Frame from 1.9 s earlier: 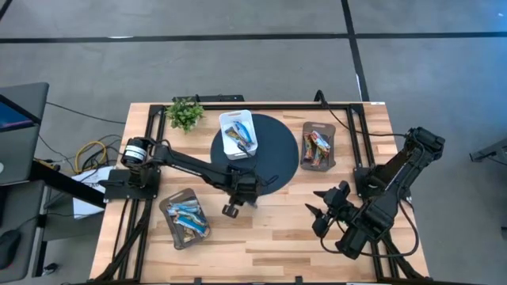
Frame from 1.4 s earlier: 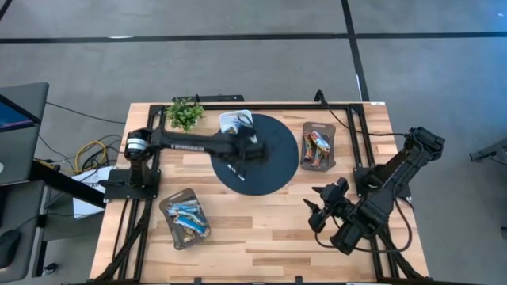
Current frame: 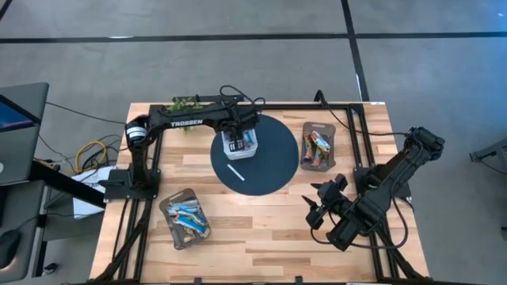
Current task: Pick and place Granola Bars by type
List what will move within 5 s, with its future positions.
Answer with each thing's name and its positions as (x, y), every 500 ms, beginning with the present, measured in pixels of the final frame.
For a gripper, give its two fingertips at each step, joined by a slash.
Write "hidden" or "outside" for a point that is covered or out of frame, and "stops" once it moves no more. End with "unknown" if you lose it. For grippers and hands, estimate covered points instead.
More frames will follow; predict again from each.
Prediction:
robot's left gripper: (237, 125)/(238, 132) (237, 136)/(237, 144) (237, 135)/(237, 146) (219, 140)/(217, 151) (197, 140)/(197, 152) (186, 150)/(185, 164) (191, 159)/(187, 172) (176, 147)/(174, 159) (183, 153)/(181, 163) (186, 150)/(184, 159) (187, 149)/(185, 157)
robot's right gripper: (303, 196)/(311, 185) (302, 187)/(307, 172) (322, 147)/(327, 133) (329, 152)/(331, 136) (336, 155)/(337, 141) (338, 164)/(336, 150) (342, 161)/(340, 146) (363, 153)/(358, 140) (352, 170)/(346, 157) (347, 177)/(340, 163) (336, 174)/(330, 162)

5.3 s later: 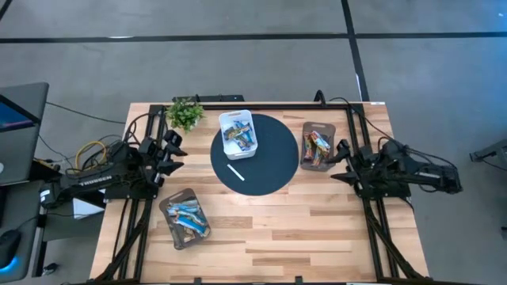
robot's left gripper: (187, 154)/(184, 162) (189, 154)/(186, 163) (192, 157)/(189, 165) (195, 159)/(193, 167) (187, 159)/(185, 167) (196, 168)/(195, 176) (197, 175)/(195, 183) (197, 178)/(194, 186) (198, 174)/(196, 182) stops
robot's right gripper: (331, 176)/(325, 163) (326, 178)/(321, 166) (324, 178)/(320, 165) (324, 178)/(320, 165) (324, 181)/(320, 168) (323, 179)/(319, 166) (323, 178)/(319, 165) (320, 181)/(316, 170) stops

